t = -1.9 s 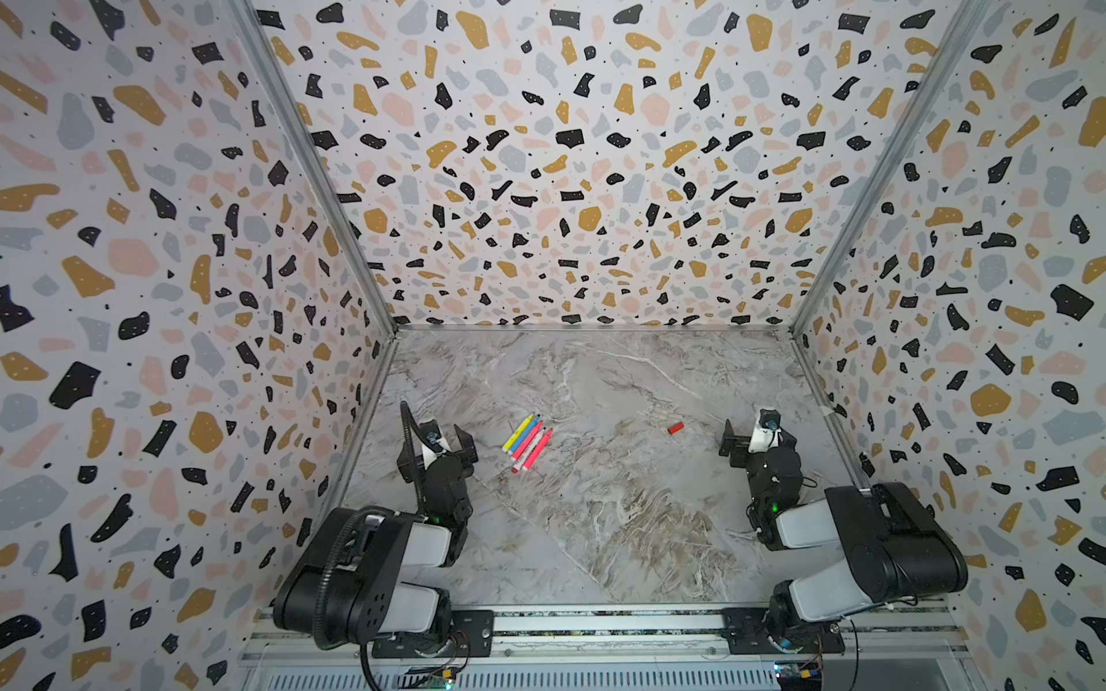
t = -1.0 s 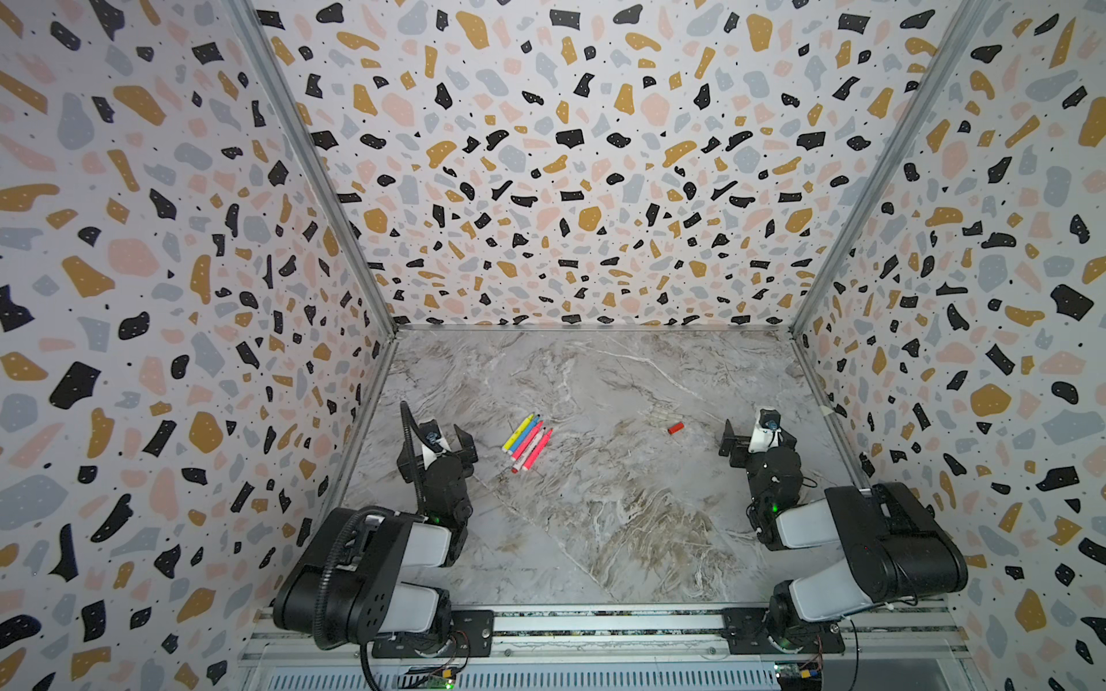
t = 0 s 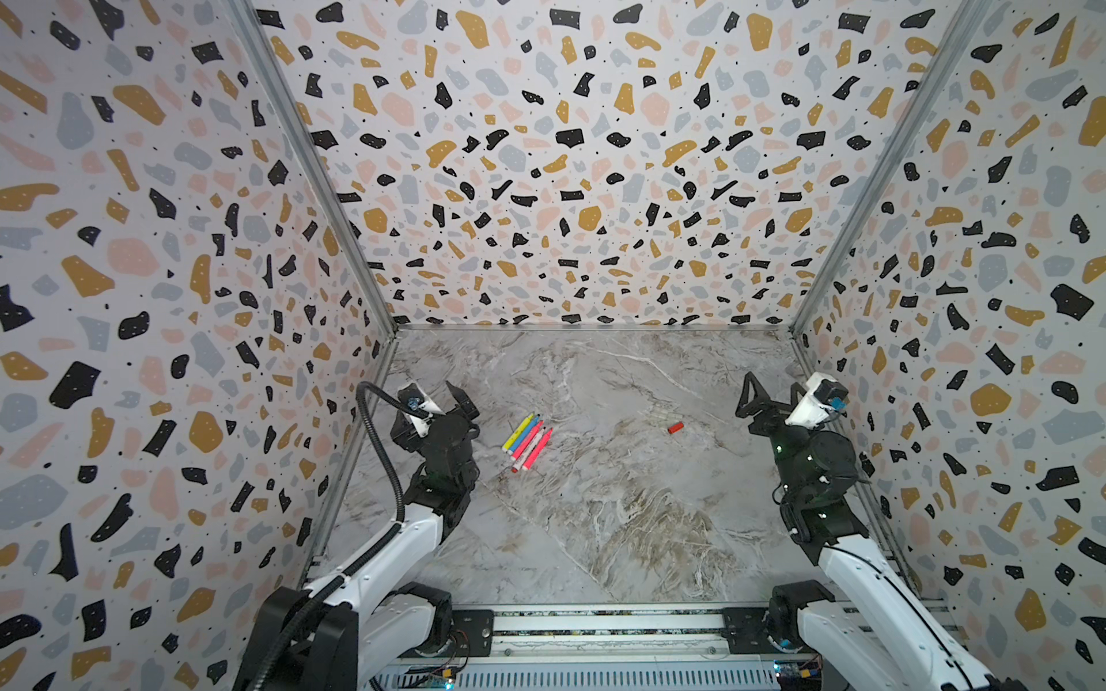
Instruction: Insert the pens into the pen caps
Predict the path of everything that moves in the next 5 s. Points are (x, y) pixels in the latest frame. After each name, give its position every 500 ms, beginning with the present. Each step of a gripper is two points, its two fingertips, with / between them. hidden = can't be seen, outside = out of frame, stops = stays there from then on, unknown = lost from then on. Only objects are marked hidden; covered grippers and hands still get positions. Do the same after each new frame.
pink highlighter pen: (537, 451) (537, 451) (537, 451) (537, 451) (537, 451) (537, 451) hidden (584, 463) (611, 475) (626, 481) (627, 479)
robot's left gripper: (402, 408)/(446, 383) (495, 424)/(531, 419) (531, 442)/(560, 443) (532, 447)/(557, 450) (533, 444)/(556, 447) (533, 447)/(554, 450) (556, 457)/(563, 459) (576, 469)/(579, 470) (609, 482)/(611, 483) (625, 488)/(627, 490) (620, 487)/(632, 496)
robot's right gripper: (752, 377)/(793, 386) (707, 402)/(743, 407) (679, 416)/(713, 416) (673, 425)/(700, 421) (668, 429)/(693, 424) (667, 429)/(691, 424) (670, 426)/(695, 421) (670, 430)/(694, 426) (630, 473)/(641, 468) (616, 474)/(619, 472) (618, 471)/(620, 470)

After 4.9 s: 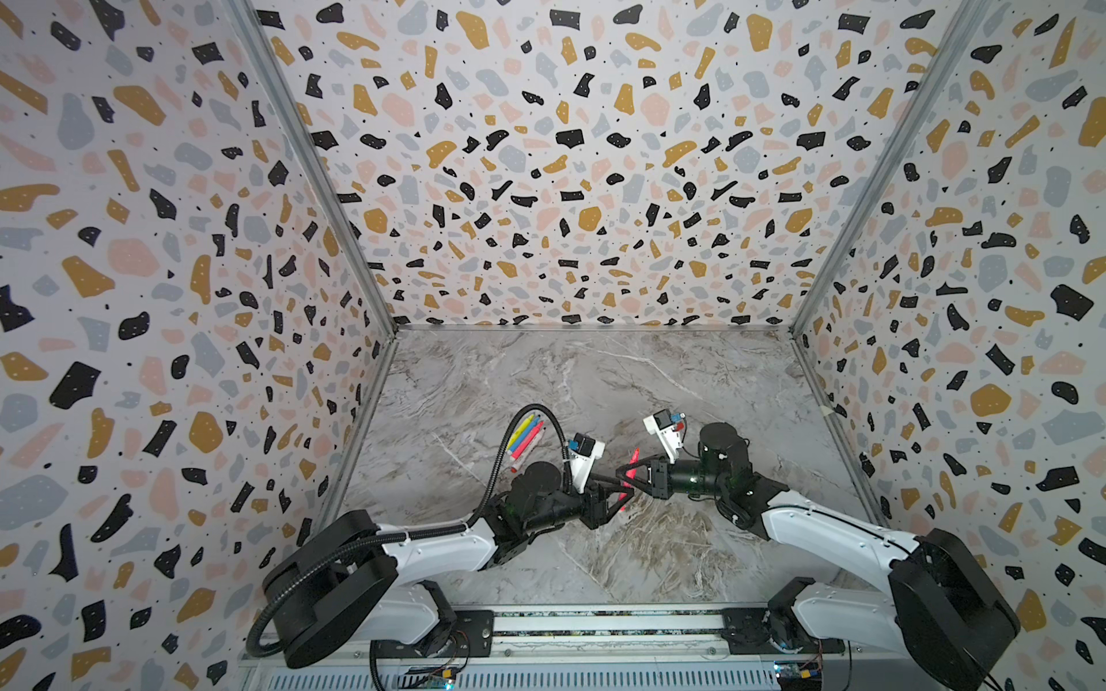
pink highlighter pen: (627, 479) (627, 479) (625, 479) (622, 480) (619, 478) (609, 476) (594, 480) (580, 485) (574, 485) stops
robot's left gripper: (621, 485)/(632, 494) (621, 488)/(632, 497) (629, 490)/(632, 492) (627, 491)/(635, 496) (630, 492)/(633, 494) (619, 492)/(623, 495) (602, 490)/(606, 492) (585, 496)/(589, 498) (581, 496)/(586, 498) stops
robot's right gripper: (617, 472)/(619, 470) (618, 471)/(620, 470) (614, 476)/(616, 474) (609, 475)/(611, 473) (609, 473)/(611, 471) (618, 463)/(628, 455) (652, 418)/(671, 420) (648, 410)/(670, 412) (643, 401)/(664, 401) stops

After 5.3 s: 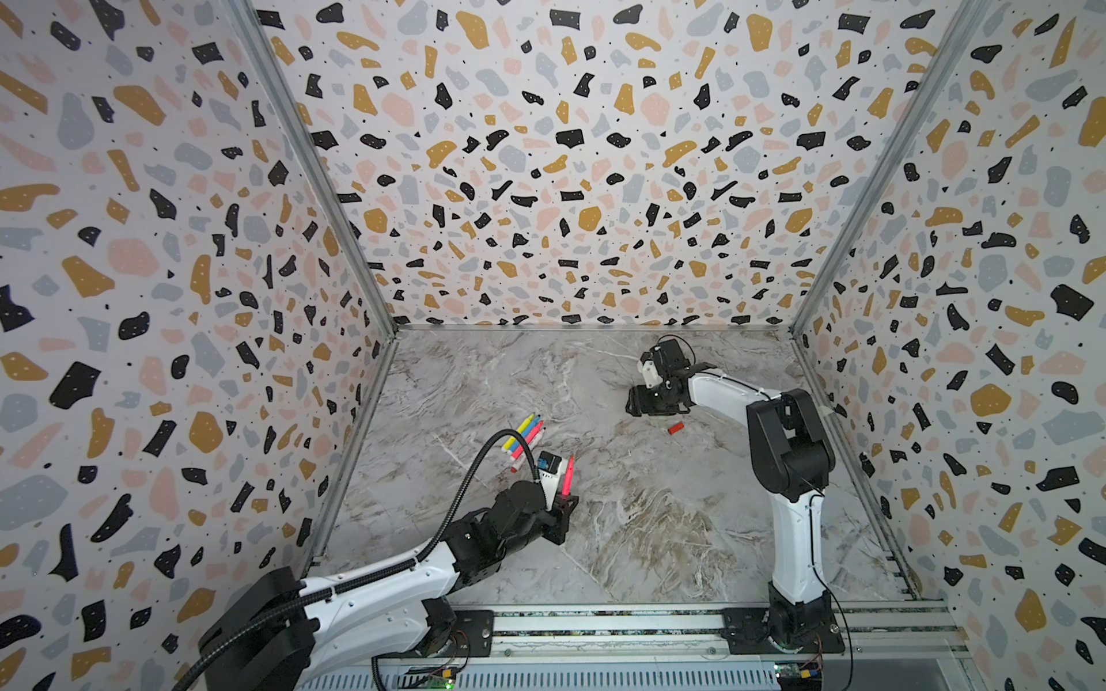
clear pen cap: (591, 442) (591, 442) (591, 442) (591, 442) (591, 442) (591, 442) (591, 442) (591, 442) (591, 442) (597, 445) (611, 452)
robot's right gripper: (625, 405)/(646, 406) (600, 413)/(619, 411) (588, 417)/(607, 415) (594, 407)/(617, 409) (594, 427)/(615, 429) (587, 422)/(605, 423) (593, 424)/(607, 423) (595, 428)/(606, 426) (592, 427)/(597, 426) (596, 447)/(600, 445) (609, 454)/(613, 454)

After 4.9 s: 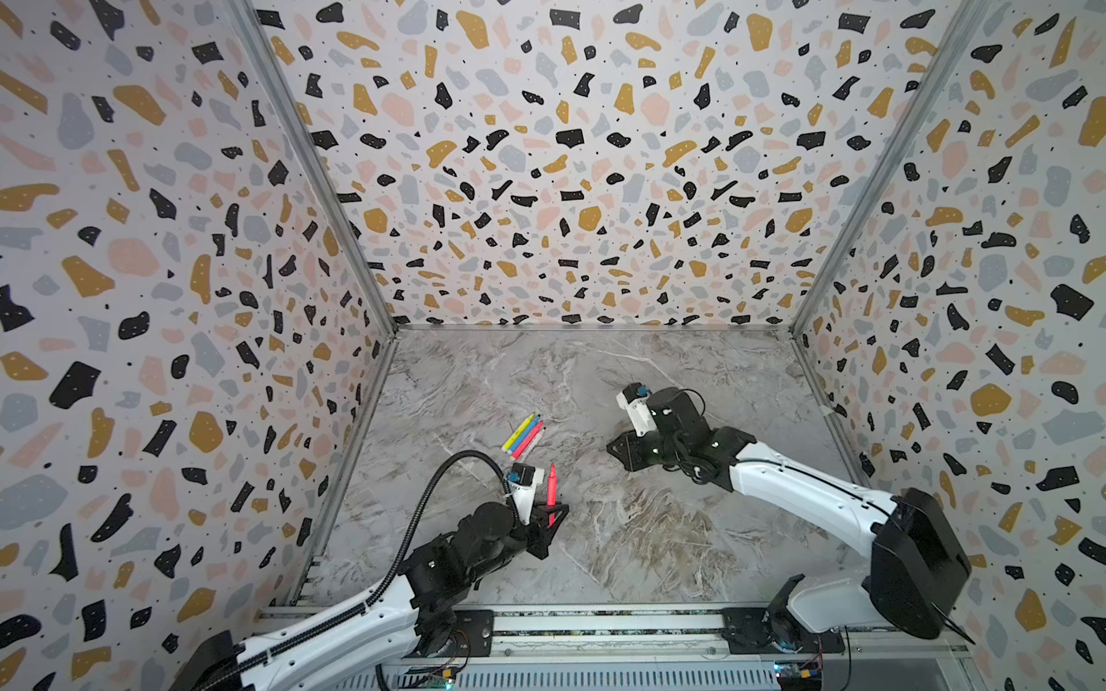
pink highlighter pen: (551, 496) (567, 522) (577, 525) (585, 526) stops
clear pen cap: (608, 449) (624, 463) (627, 463) (623, 462) (615, 461) (613, 460) (607, 466) (603, 477) (598, 487) stops
robot's left gripper: (564, 506)/(567, 508) (583, 533)/(587, 536) (593, 537)/(596, 539) (602, 535)/(605, 538) (609, 540)/(612, 543) (612, 543)/(615, 546) (613, 543)/(616, 546) (612, 542)/(615, 545) (611, 538)/(614, 542) stops
robot's right gripper: (605, 446)/(609, 445) (623, 462)/(626, 462) (629, 463)/(631, 462) (633, 458)/(634, 457) (619, 462)/(619, 461) (616, 461)/(616, 460) (609, 469)/(609, 467) (604, 481)/(605, 479) (601, 492)/(601, 490) (598, 518)/(600, 500) (629, 475)/(641, 460)

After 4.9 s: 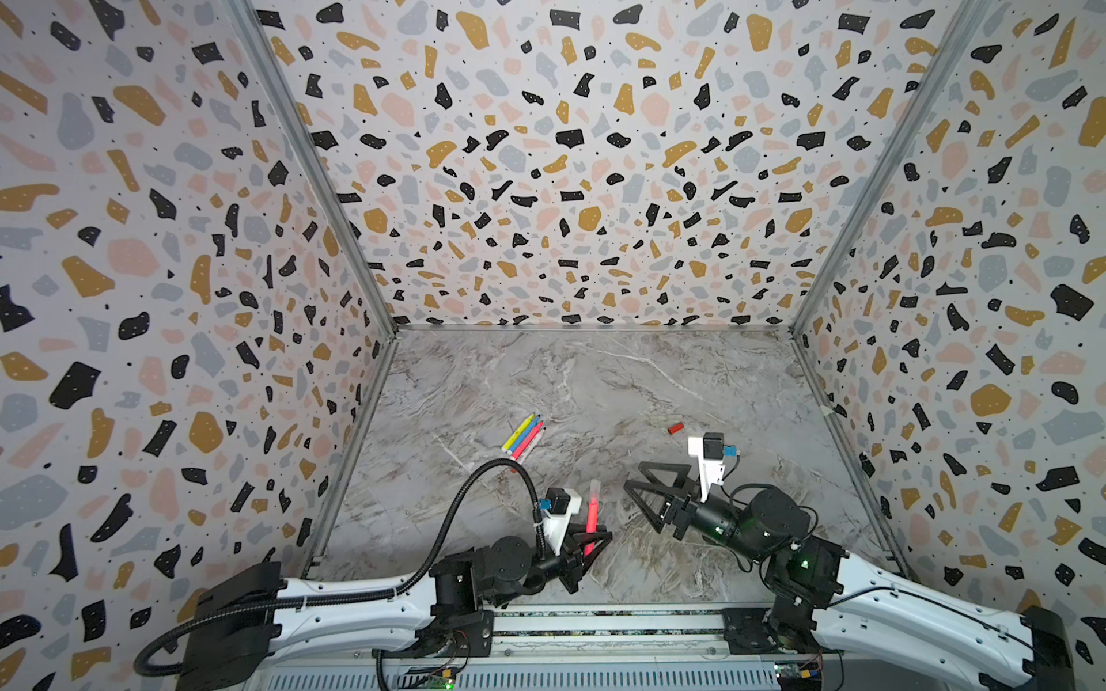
pink highlighter pen: (591, 525) (594, 522) (594, 522) (594, 522) (584, 536) (576, 538) (574, 523) (572, 510) (576, 505) (584, 514) (591, 514)
clear pen cap: (594, 491) (597, 495) (598, 496) (598, 496) (591, 511) (585, 514) (579, 499) (573, 484) (573, 474) (583, 483) (592, 483)
robot's left gripper: (607, 532)/(610, 535) (607, 531)/(610, 534) (606, 530)/(610, 533) (606, 530)/(610, 533) (598, 537)/(602, 540) (580, 549)/(584, 552) (580, 543)/(584, 546) (584, 503)/(587, 505) (593, 508)/(596, 511) (600, 516)/(604, 519) (603, 520)/(606, 523)
robot's right gripper: (630, 486)/(640, 469) (591, 467)/(607, 458) (585, 472)/(599, 464) (582, 475)/(591, 469) (584, 490)/(587, 488) (575, 505)/(578, 505) (566, 500)/(570, 500) (582, 517)/(597, 508) (601, 521)/(614, 506) (587, 505)/(600, 494) (577, 508)/(581, 504)

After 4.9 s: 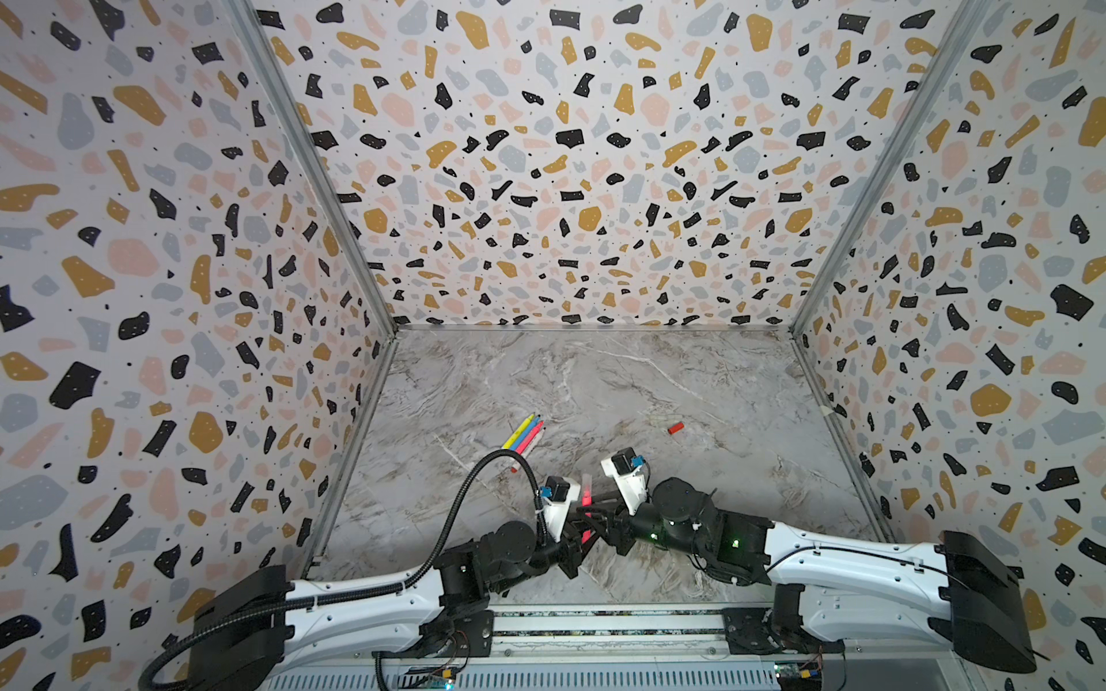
pink highlighter pen: (586, 517) (613, 503) (631, 490) (615, 451) (601, 393) (607, 390) (611, 387) stops
clear pen cap: (586, 485) (615, 472) (633, 459) (622, 454) hidden hidden hidden (615, 366) stops
robot's left gripper: (602, 520)/(606, 523) (596, 508)/(613, 521) (564, 507)/(584, 517) (563, 510)/(583, 519) (557, 511)/(576, 519) (556, 512)/(575, 520) (556, 512)/(575, 520) (552, 507)/(574, 516) (536, 487)/(562, 490) (515, 462)/(540, 460) (504, 461)/(528, 459)
robot's right gripper: (576, 509)/(584, 502) (588, 494)/(592, 491) (627, 485)/(632, 484) (598, 410)/(602, 410) (593, 380)/(597, 380) (605, 374)/(610, 374) (607, 362)/(628, 363) (614, 324)/(641, 325) (638, 449)/(663, 444) (666, 475)/(690, 470) (672, 485)/(695, 481)

